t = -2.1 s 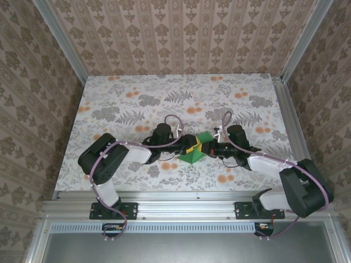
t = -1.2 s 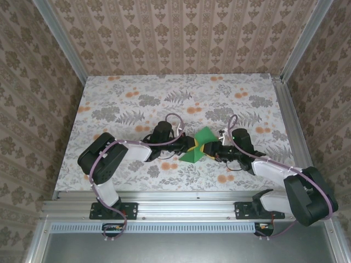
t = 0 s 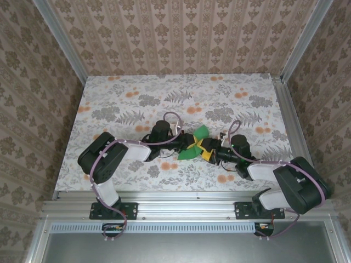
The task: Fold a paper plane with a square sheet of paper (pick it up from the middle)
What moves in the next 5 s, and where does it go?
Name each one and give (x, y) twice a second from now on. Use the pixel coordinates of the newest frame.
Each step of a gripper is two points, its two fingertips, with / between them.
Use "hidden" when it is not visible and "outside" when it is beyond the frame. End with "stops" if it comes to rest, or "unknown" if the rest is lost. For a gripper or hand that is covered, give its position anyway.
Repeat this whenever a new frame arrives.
green paper sheet: (196, 144) (196, 143) (198, 141) (204, 137) (213, 138) (216, 145) (208, 150) stops
robot's left gripper: (197, 142)/(197, 142) (195, 140)/(195, 140) (193, 143)/(195, 142) (190, 144)/(193, 141) (175, 135)/(183, 132) (159, 138)/(168, 135) (152, 143)/(161, 139) (167, 146)/(175, 145) (198, 146)/(203, 147) (198, 154)/(202, 155) (197, 154)/(200, 155)
robot's right gripper: (197, 145)/(199, 152) (197, 146)/(198, 155) (197, 146)/(198, 149) (199, 149)/(199, 150) (219, 147)/(219, 147) (215, 152)/(217, 152) (187, 160)/(195, 159) (208, 147)/(216, 149) (220, 158)/(229, 162) (216, 158)/(224, 163) (215, 158)/(219, 160)

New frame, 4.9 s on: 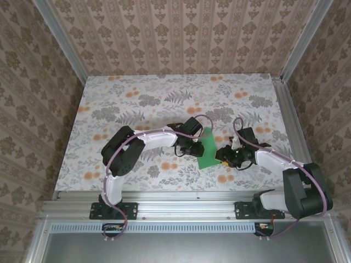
robot's left gripper: (197, 154)/(201, 155) (196, 153)/(200, 154) (197, 153)/(200, 154) (197, 153)/(200, 154) (196, 153)/(200, 153) (194, 150)/(197, 150) (192, 144)/(195, 144) stops
robot's right gripper: (215, 158)/(219, 161) (215, 158)/(217, 159) (213, 158)/(213, 158) (208, 154)/(208, 154) (205, 153)/(205, 153) (203, 153)/(204, 153) (204, 153)/(204, 153) (202, 152)/(202, 152) stops

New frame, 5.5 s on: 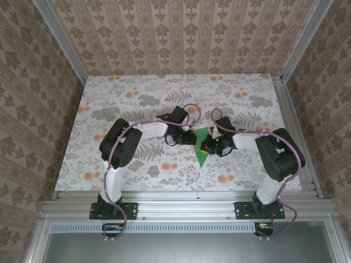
robot's left gripper: (192, 144)/(195, 144) (192, 144)/(195, 144) (192, 144)/(195, 144) (194, 147)/(196, 147) (197, 151)/(199, 151) stops
robot's right gripper: (200, 150)/(200, 151) (198, 149)/(201, 151) (197, 148)/(201, 151) (199, 150)/(200, 151) (200, 151)/(200, 151) (201, 150)/(201, 150) (201, 150)/(201, 150) (201, 151)/(202, 151) (202, 154)/(202, 154) (202, 157)/(202, 157) (206, 157)/(207, 157)

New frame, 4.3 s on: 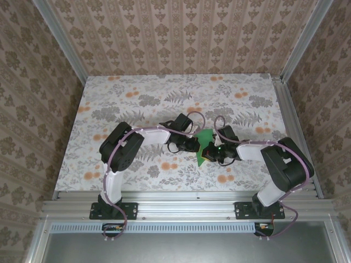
robot's right gripper: (201, 157)/(202, 157) (205, 157)/(205, 157) (203, 155)/(204, 155) (202, 160)/(202, 160) (204, 163)/(205, 164) (199, 164)/(199, 164) (203, 171)/(203, 171) (206, 152)/(206, 152) (206, 154)/(206, 154) (213, 151)/(213, 152) (212, 146)/(212, 147)

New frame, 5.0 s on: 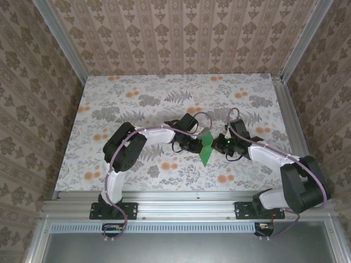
robot's right gripper: (212, 146)/(212, 147) (209, 147)/(209, 147) (215, 145)/(216, 145) (209, 142)/(209, 143) (208, 145)/(208, 146) (214, 142)/(214, 142) (216, 141)/(219, 143) (213, 144)/(216, 147) (209, 143)/(212, 146) (208, 144)/(209, 145) (206, 145)/(207, 146)

